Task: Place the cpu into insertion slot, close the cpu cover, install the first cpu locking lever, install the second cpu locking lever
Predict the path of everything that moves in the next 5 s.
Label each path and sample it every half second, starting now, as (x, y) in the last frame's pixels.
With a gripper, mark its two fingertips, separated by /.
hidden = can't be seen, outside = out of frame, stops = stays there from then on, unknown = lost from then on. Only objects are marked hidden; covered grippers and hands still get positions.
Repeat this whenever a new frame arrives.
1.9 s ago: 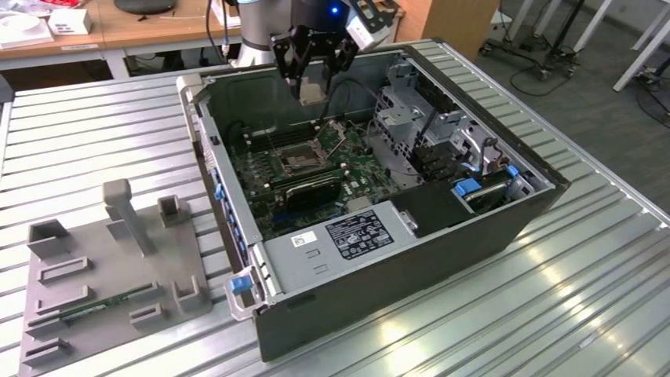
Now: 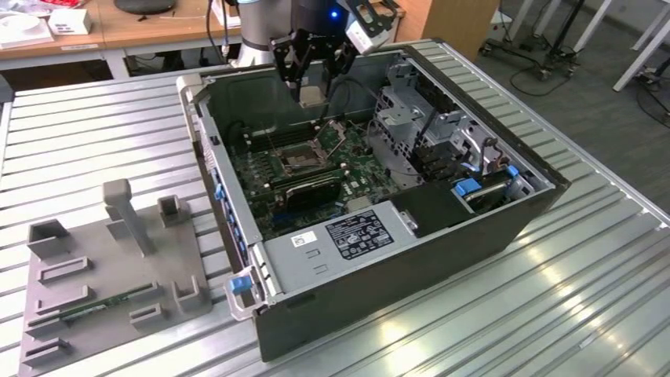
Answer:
silver CPU chip: (311, 96) (311, 98) (311, 102) (311, 106) (311, 110) (310, 113) stops
gripper: (323, 98)/(298, 102) (323, 100)/(298, 104) (322, 104)/(298, 108) (322, 108)/(298, 112) (322, 112)/(298, 116) (322, 115)/(298, 120) (322, 115)/(298, 120) stops

